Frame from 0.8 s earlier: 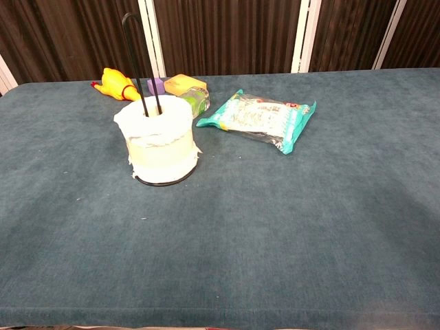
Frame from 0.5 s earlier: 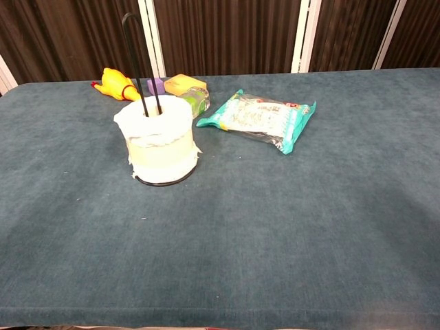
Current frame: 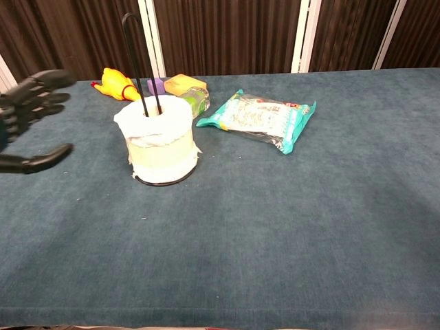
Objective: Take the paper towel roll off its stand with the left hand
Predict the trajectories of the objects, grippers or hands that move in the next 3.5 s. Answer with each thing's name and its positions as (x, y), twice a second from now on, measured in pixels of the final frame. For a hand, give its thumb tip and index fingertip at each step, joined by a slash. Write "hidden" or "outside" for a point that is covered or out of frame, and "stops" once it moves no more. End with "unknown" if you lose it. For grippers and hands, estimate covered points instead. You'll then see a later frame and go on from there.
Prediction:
white paper towel roll: (158, 139) (158, 139) (167, 137) (161, 111) hidden (3, 0) (36, 115) (59, 148)
black wire stand: (154, 122) (154, 122) (162, 120) (164, 118) (166, 116) stops
left robot hand: (71, 146)/(73, 80) (137, 150)/(126, 98) (166, 144)/(144, 101) (156, 105)/(135, 75) outside outside (16, 113)/(3, 74) (51, 153)/(32, 102)

